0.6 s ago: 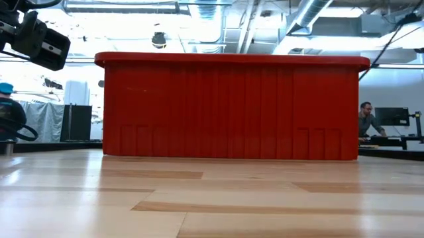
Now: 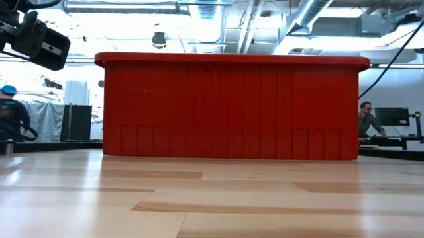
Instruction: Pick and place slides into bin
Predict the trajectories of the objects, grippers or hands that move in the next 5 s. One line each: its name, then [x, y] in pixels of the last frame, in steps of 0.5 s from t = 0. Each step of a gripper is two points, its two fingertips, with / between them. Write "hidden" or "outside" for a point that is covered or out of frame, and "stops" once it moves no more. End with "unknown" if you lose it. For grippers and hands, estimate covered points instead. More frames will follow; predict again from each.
robot's right gripper: outside outside outside outside outside outside outside outside/[394, 24] stops

